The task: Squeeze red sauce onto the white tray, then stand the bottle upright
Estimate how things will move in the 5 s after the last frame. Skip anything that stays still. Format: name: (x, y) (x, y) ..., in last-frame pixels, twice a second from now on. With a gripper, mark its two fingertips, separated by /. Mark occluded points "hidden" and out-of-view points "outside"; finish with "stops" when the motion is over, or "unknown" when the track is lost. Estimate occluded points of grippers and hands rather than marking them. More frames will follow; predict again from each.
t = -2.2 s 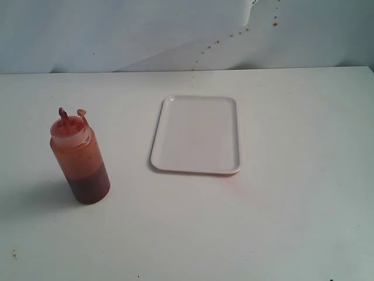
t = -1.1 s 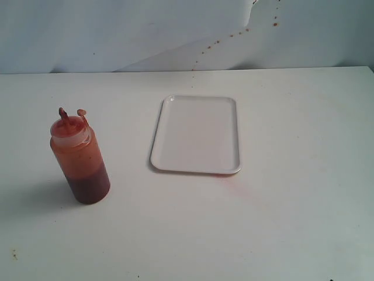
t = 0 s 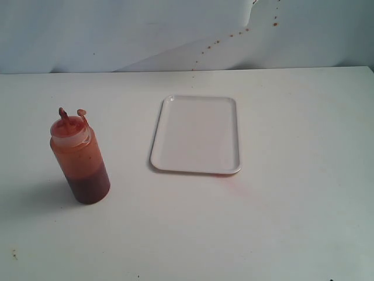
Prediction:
robot's left gripper: outside outside outside (34, 128)/(34, 128) (38, 163)/(38, 163) (32, 180)/(32, 180) (66, 215)/(66, 215) (86, 224)/(86, 224) (82, 214)/(89, 222) (65, 201)/(102, 226) (68, 180)/(104, 205)

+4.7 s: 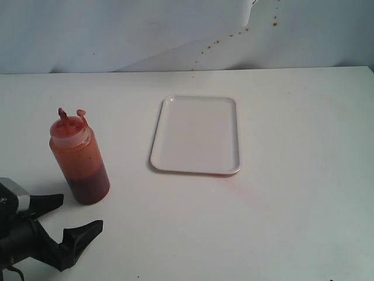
robot's left gripper: (65, 200)/(102, 226) (72, 177)/(107, 201) (81, 172)/(113, 195) (82, 158)/(114, 181) (82, 155)/(114, 177) (87, 162)/(118, 184) (87, 162)/(118, 185) (87, 162)/(118, 185) (87, 162)/(118, 185) (95, 167)/(115, 184) (95, 167)/(115, 185)

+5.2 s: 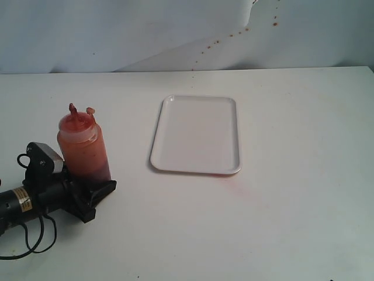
red sauce squeeze bottle: (84, 155) (85, 153) (97, 122) (109, 91) (121, 72) (130, 74) (137, 61) (147, 46) (150, 41) stops
robot's left gripper: (95, 167)/(115, 185) (95, 167)/(115, 185) (67, 105)/(95, 123) (84, 66)/(109, 90) (96, 58)/(112, 89) (106, 55)/(116, 86) (116, 17)/(117, 50) outside/(121, 25) outside/(121, 20) outside/(121, 18) outside/(121, 17)

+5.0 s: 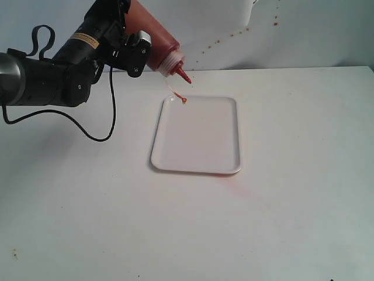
red sauce squeeze bottle: (150, 40) (150, 40) (150, 40) (150, 40) (150, 40) (150, 40) (150, 40) (152, 41) (156, 43) (160, 45) (165, 44)
robot's left gripper: outside/(121, 17) outside/(121, 17) outside/(121, 17) outside/(121, 17) outside/(121, 17) outside/(121, 17) outside/(121, 17) outside/(122, 17) outside/(129, 17) outside/(135, 17) outside/(135, 17)
robot's right gripper: outside outside outside outside outside outside (263, 5)/(263, 5) (242, 49)/(242, 49) (190, 88)/(212, 65) (188, 98)/(209, 70) (197, 94)/(218, 69)

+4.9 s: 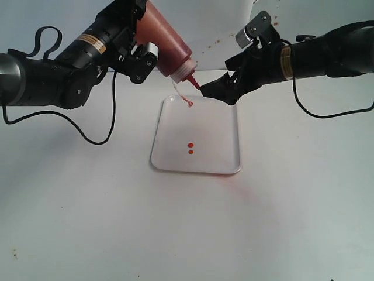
robot's left gripper: outside/(135, 17) outside/(142, 18) stops
robot's right gripper: (201, 91)/(224, 66) (188, 73)/(210, 45) (164, 73)/(191, 40) (154, 73)/(182, 47) (156, 66)/(175, 50) (156, 66)/(175, 50) (153, 69)/(183, 47) (152, 64)/(183, 44) (154, 64)/(186, 45) (159, 63)/(181, 48) (158, 63)/(182, 48)

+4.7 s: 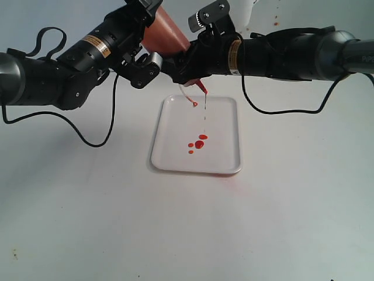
red sauce squeeze bottle: (171, 45) (171, 46) (172, 46) (170, 49) (164, 53) (159, 50) (158, 48) (158, 48) (158, 47) (151, 41) (151, 49)
robot's left gripper: outside/(145, 18) outside/(145, 18) outside/(145, 18) outside/(142, 21) (142, 2)/(131, 28) (130, 8)/(128, 38) (128, 7)/(129, 39) (128, 7)/(129, 39) (128, 7)/(129, 39) (120, 13)/(129, 47) (116, 31)/(131, 63)
robot's right gripper: (159, 63)/(181, 48) (157, 68)/(189, 48) (164, 52)/(198, 30) outside (253, 41)/(263, 39) (255, 80)/(255, 80) (284, 78)/(284, 78) (286, 81)/(286, 81) stops

